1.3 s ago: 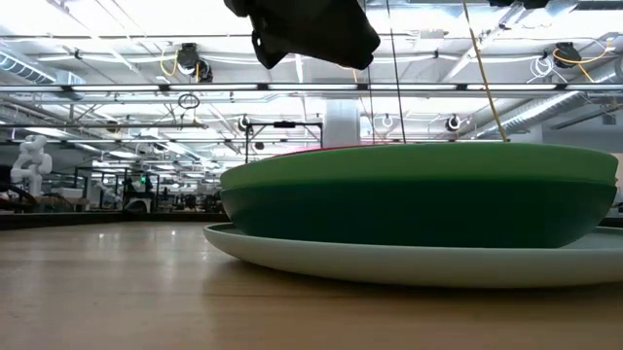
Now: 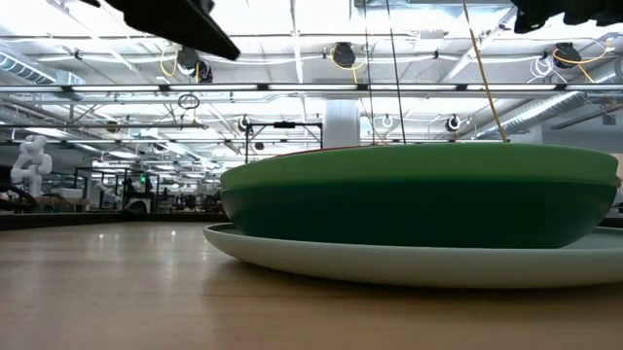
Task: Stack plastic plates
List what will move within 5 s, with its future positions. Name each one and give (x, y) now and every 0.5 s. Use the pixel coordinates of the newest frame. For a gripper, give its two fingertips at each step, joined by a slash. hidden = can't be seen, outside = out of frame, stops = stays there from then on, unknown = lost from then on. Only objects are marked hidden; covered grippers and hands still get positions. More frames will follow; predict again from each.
robot's left gripper: (241, 56)/(234, 53) (203, 58)/(198, 54) (183, 78)/(180, 74) (169, 93)/(166, 90) (154, 100)/(151, 93) stops
robot's right gripper: outside outside (504, 22)/(494, 27) (503, 38)/(494, 43) (484, 85)/(478, 89) (483, 92)/(477, 96) (481, 96)/(476, 100) stops

